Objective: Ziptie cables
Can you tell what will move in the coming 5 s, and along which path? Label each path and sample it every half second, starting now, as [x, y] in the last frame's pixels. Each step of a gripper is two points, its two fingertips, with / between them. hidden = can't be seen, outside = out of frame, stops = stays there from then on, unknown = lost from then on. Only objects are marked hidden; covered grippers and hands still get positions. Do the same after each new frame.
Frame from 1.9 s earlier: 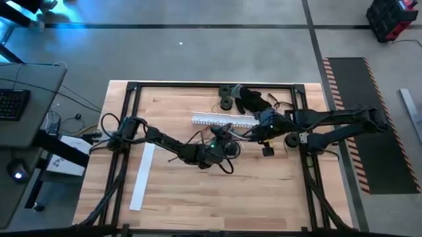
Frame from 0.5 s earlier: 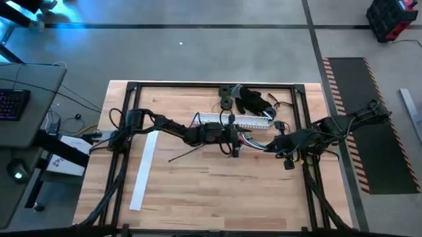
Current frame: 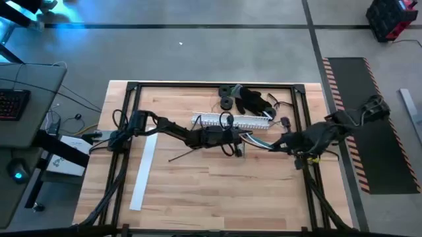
multicolored cable bundle: [255, 141] [244, 142] [218, 144] [203, 152] [202, 153] [202, 152] [203, 151] [206, 151] stops
black zip tie: [196, 149] [196, 149] [196, 149] [196, 149] [196, 149] [196, 149] [199, 149] [206, 150] [207, 150] [210, 152] [213, 156]
left gripper: [252, 132]/[252, 134] [235, 129]/[235, 131] [207, 138]/[206, 141] [191, 143]/[190, 145] [183, 139]/[180, 142] [176, 139]/[169, 143] [182, 154]/[178, 158] [203, 173]/[202, 176] [209, 175]/[207, 177] [207, 170]/[205, 173] [218, 174]/[216, 177]
right gripper: [268, 149]/[269, 151] [261, 151]/[262, 153] [231, 153]/[232, 156] [210, 160]/[211, 163] [208, 162]/[209, 164] [209, 162]/[209, 164] [211, 163]/[212, 165] [216, 166]/[217, 168] [228, 161]/[229, 165] [243, 153]/[244, 158] [245, 158]/[245, 167]

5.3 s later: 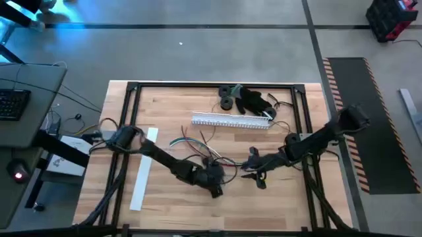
left gripper: [222, 170]/[219, 175] [208, 173]/[208, 176] [210, 177]/[209, 180] [208, 183]/[207, 185] [206, 184]/[206, 186] [211, 174]/[211, 180] [215, 176]/[214, 182] [215, 179]/[214, 186] [214, 183]/[214, 189] [221, 185]/[220, 191] [223, 183]/[222, 189]
right gripper: [241, 168]/[241, 176] [224, 178]/[228, 184] [226, 183]/[226, 192] [223, 183]/[220, 189] [222, 184]/[221, 186] [221, 184]/[220, 186] [224, 185]/[222, 186] [224, 184]/[222, 186] [224, 184]/[222, 186] [224, 186]/[222, 188] [224, 188]/[222, 190]

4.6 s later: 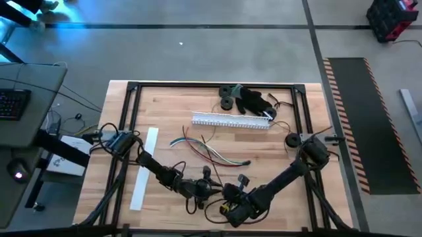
black zip tie: [213, 162] [213, 165] [213, 166] [212, 174] [212, 176] [212, 176] [212, 176] [210, 176] [210, 176] [209, 175] [209, 173]
left gripper: [222, 185]/[222, 191] [224, 182]/[222, 188] [221, 189]/[221, 192] [219, 200]/[218, 202] [218, 202]/[217, 204] [218, 202]/[217, 204] [220, 194]/[217, 199] [216, 188]/[213, 196] [217, 186]/[214, 194] [218, 186]/[216, 192] [218, 186]/[218, 190]
right gripper: [224, 187]/[222, 189] [224, 188]/[222, 190] [228, 190]/[224, 194] [225, 198]/[222, 202] [222, 202]/[220, 206] [222, 203]/[220, 206] [223, 200]/[220, 203] [227, 196]/[224, 198] [228, 195]/[226, 197] [225, 193]/[223, 195] [223, 190]/[221, 193]

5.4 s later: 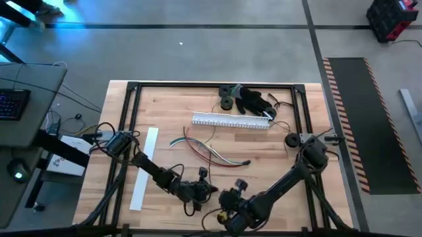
black zip tie: [210, 172] [210, 172] [210, 172] [211, 170] [211, 169] [210, 170] [211, 170] [211, 176] [210, 180] [207, 184] [206, 184]
left gripper: [218, 188]/[218, 190] [218, 189]/[218, 191] [218, 188]/[218, 190] [218, 181]/[218, 187] [216, 174]/[217, 181] [216, 176]/[217, 179] [216, 181]/[217, 183] [216, 191]/[216, 194] [215, 199]/[213, 201] [211, 203]/[209, 205] [210, 204]/[208, 205]
right gripper: [225, 190]/[220, 194] [224, 189]/[220, 193] [224, 189]/[220, 193] [228, 186]/[224, 190] [228, 188]/[226, 190] [224, 188]/[222, 190] [226, 190]/[222, 193] [223, 196]/[219, 200] [222, 202]/[219, 207] [223, 208]/[219, 212] [221, 209]/[218, 213]

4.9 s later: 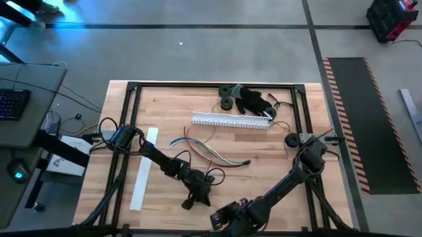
black zip tie: [206, 184] [206, 184] [205, 182] [198, 179] [194, 184] [194, 186] [194, 186] [194, 186] [196, 185] [199, 185] [201, 189]
left gripper: [210, 204]/[208, 205] [210, 204]/[208, 205] [211, 202]/[209, 203] [209, 186]/[207, 188] [202, 186]/[200, 188] [201, 189]/[199, 191] [201, 189]/[199, 191] [201, 190]/[199, 192] [202, 188]/[200, 191] [203, 185]/[201, 188] [202, 182]/[201, 187]
right gripper: [221, 209]/[218, 213] [222, 210]/[219, 213] [221, 207]/[218, 211] [221, 211]/[217, 215] [220, 211]/[214, 216] [229, 201]/[224, 205] [224, 199]/[220, 202] [221, 197]/[218, 200] [219, 197]/[217, 199] [217, 199]/[215, 200] [213, 205]/[211, 206]

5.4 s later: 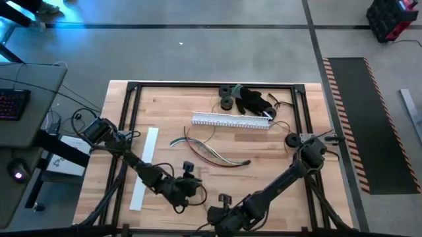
black zip tie: [202, 193] [207, 186] [207, 169] [208, 155] [209, 149] [209, 151] [209, 154] [207, 156] [205, 159] [206, 164] [209, 171]
left gripper: [202, 180]/[201, 186] [196, 177]/[196, 182] [182, 176]/[183, 180] [180, 180]/[181, 184] [184, 179]/[185, 184] [196, 173]/[196, 180] [206, 169]/[206, 176] [210, 166]/[209, 172] [205, 164]/[204, 169] [203, 157]/[203, 160] [207, 146]/[206, 150]
right gripper: [210, 209]/[208, 211] [209, 191]/[206, 192] [202, 165]/[200, 166] [210, 141]/[208, 142] [216, 132]/[213, 133] [216, 133]/[213, 135] [215, 136]/[213, 138] [215, 139]/[213, 140] [218, 146]/[214, 149] [222, 161]/[218, 165] [227, 175]/[222, 180]

